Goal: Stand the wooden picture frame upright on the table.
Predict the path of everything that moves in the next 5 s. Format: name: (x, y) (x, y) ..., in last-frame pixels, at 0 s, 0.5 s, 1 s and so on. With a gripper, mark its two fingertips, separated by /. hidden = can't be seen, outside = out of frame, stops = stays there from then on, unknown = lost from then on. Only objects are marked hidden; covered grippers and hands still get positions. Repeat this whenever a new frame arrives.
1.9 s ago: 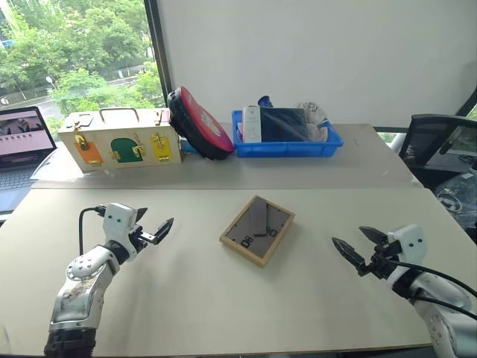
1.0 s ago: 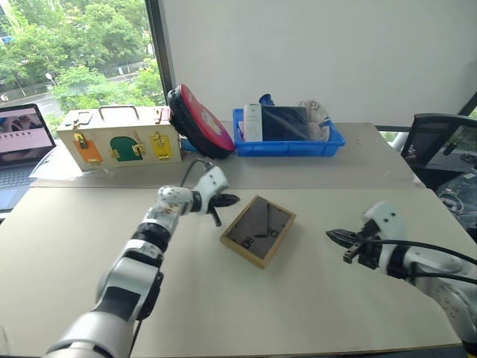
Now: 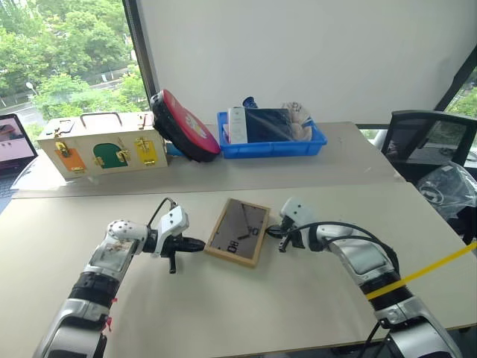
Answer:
wooden picture frame: (238, 232) (235, 245) (235, 254) (240, 254) (239, 256) (233, 256) (228, 256) (227, 256) (229, 253) (232, 248) (234, 242)
left gripper: (204, 243)/(206, 246) (193, 255)/(195, 258) (194, 258)/(196, 261) (208, 255)/(210, 258) (205, 258)/(207, 260) (202, 257)/(205, 260) (182, 251)/(184, 254) (185, 247)/(188, 249) (202, 262)/(206, 260) (213, 263)/(217, 260) (219, 258)/(224, 255)
right gripper: (265, 230)/(267, 228) (261, 242)/(263, 240) (261, 252)/(263, 250) (266, 257)/(268, 255) (265, 266)/(267, 264) (262, 279)/(264, 276) (275, 285)/(278, 283) (285, 269)/(289, 267) (276, 267)/(280, 266) (265, 264)/(269, 262) (272, 245)/(276, 243)

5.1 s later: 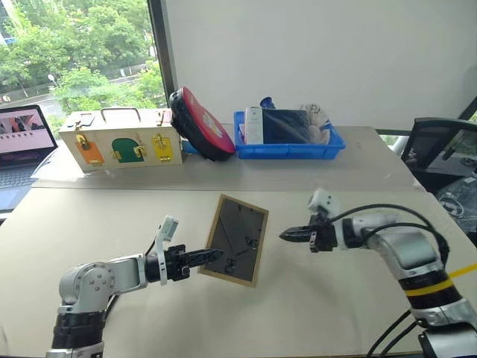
wooden picture frame: (234, 240) (246, 220) (244, 222) (247, 223) (245, 225) (241, 193) (245, 203) (250, 213) (248, 216) (254, 179) (250, 190)
left gripper: (219, 255)/(224, 252) (226, 237)/(231, 234) (226, 238)/(230, 235) (229, 238)/(233, 235) (227, 239)/(232, 236) (224, 209)/(228, 204) (228, 214)/(232, 209) (231, 222)/(236, 218) (223, 235)/(228, 231) (188, 201)/(203, 221) (187, 208)/(201, 228)
right gripper: (279, 236)/(282, 235) (262, 206)/(267, 202) (245, 204)/(253, 191) (230, 229)/(245, 204) (262, 245)/(267, 221) (294, 230)/(300, 198) (284, 218)/(288, 193) (271, 214)/(271, 196) (268, 214)/(268, 201) (268, 196)/(272, 194) (259, 203)/(265, 201)

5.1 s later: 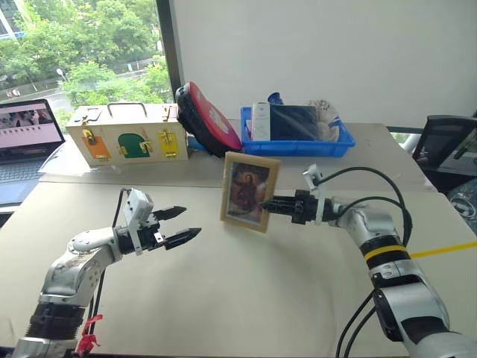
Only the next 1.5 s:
wooden picture frame: (250, 192) (249, 196) (246, 200) (243, 204)
left gripper: (186, 209)/(201, 229) (180, 210)/(196, 229) (174, 210)/(190, 227) (167, 209)/(185, 225)
right gripper: (258, 204)/(263, 203) (271, 216)/(280, 209) (285, 226)/(298, 213) (299, 236)/(316, 217)

